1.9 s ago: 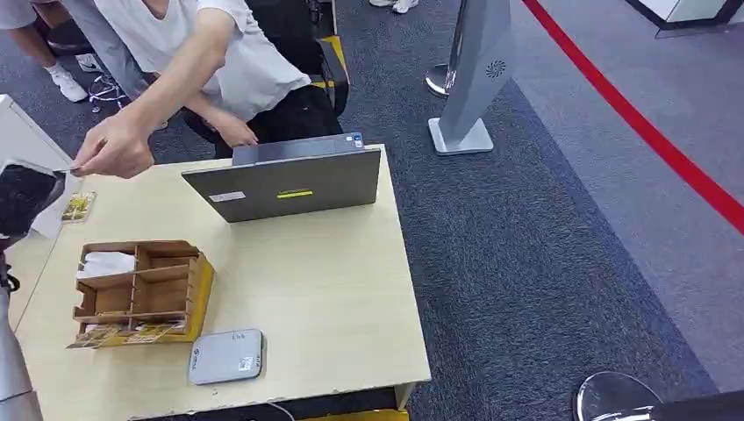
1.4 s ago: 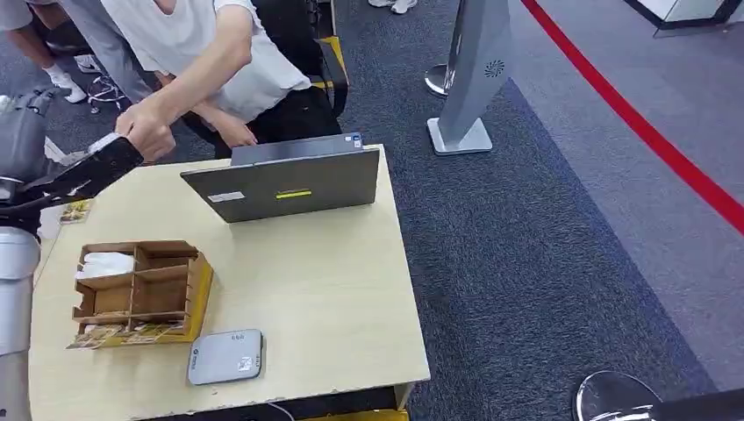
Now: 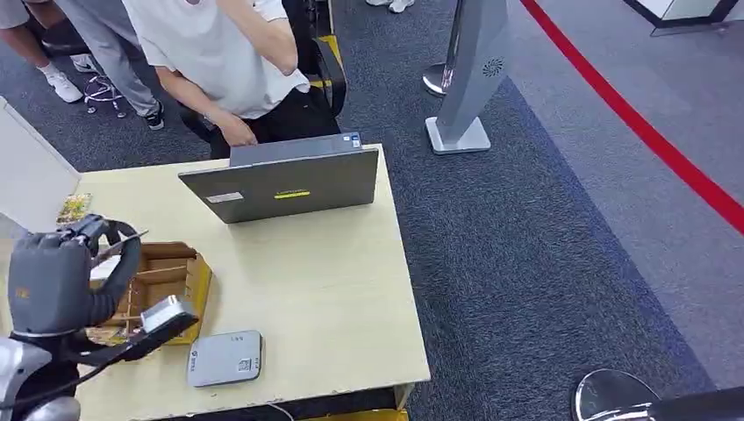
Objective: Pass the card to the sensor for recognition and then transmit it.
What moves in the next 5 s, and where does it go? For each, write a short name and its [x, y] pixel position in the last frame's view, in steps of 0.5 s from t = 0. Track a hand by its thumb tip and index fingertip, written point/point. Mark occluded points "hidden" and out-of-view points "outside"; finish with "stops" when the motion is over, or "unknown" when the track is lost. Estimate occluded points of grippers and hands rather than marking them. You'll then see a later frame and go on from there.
white printed card: [123, 242] [144, 319] [156, 335] [183, 345] [198, 353] [187, 339] [46, 206] [9, 92] [120, 153] [177, 191] [179, 190]
robot hand: [121, 230]/[102, 226] [144, 316]/[128, 308] [162, 334]/[146, 324] [189, 343]/[178, 331] [205, 349]/[197, 337] [197, 336]/[191, 324] [59, 200]/[47, 188] [6, 101]/[0, 90] [48, 135]/[0, 95] [105, 317]/[59, 241] [81, 362]/[30, 292]
human hand on the left: outside outside outside outside outside [163, 0]/[153, 2] [116, 89]/[109, 132] [9, 86]/[17, 100] [120, 149]/[122, 157] [177, 172]/[183, 180] [111, 195]/[119, 205]

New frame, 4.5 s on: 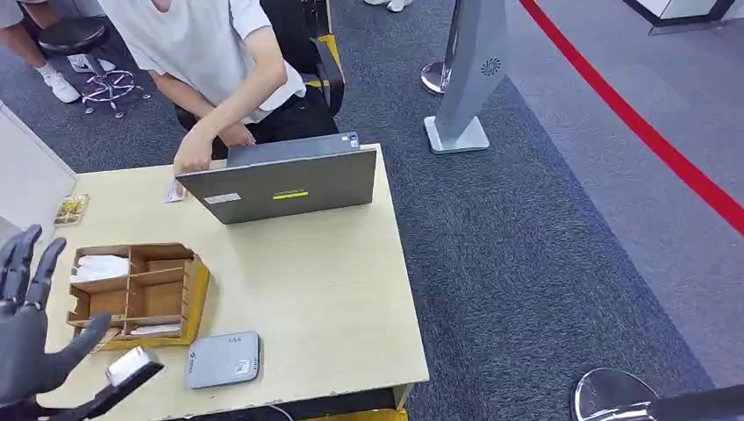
yellow picture card: [76, 207] [76, 207] [76, 207] [96, 203] [123, 198] stops
robot hand: [105, 317]/[59, 241] [81, 362]/[30, 292] [65, 393]/[8, 330] [91, 365]/[39, 304] [119, 347]/[75, 285] [116, 356]/[69, 297] [91, 369]/[39, 309] [86, 355]/[33, 295] [90, 354]/[38, 293] [96, 360]/[48, 299] [101, 361]/[55, 299]
human hand on the left: [177, 172]/[183, 180] [111, 195]/[119, 205] [60, 212]/[69, 223] [87, 200]/[93, 213] [118, 194]/[119, 207] stops

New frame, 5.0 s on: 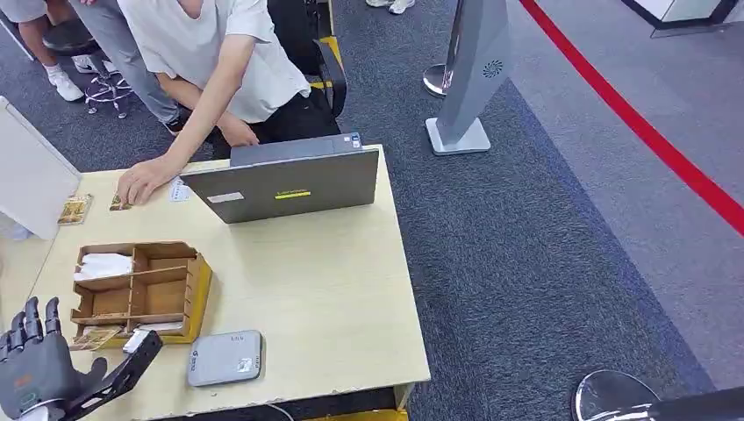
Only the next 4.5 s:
yellow picture card: [95, 337] [95, 337] [96, 337] [94, 319] [74, 237] [39, 171] [84, 169] [125, 170] [125, 148] [126, 130]
yellow picture card: [124, 198] [124, 198] [124, 198] [124, 198] [124, 198] [124, 198] [124, 198] [125, 181] [126, 154] [127, 133]
robot hand: [101, 361]/[55, 299] [98, 356]/[61, 306] [85, 345]/[83, 332] [84, 326]/[83, 313] [75, 242]/[79, 230] [27, 178]/[26, 166] [11, 185]/[0, 158] outside outside outside
human hand on the left: [119, 193]/[122, 205] [119, 193]/[122, 204] [118, 190]/[122, 202] [121, 178]/[122, 198] [138, 164]/[131, 211] [74, 146]/[57, 171] [86, 161]/[81, 172] [120, 163]/[122, 174] [124, 142]/[123, 152] [127, 126]/[123, 135]

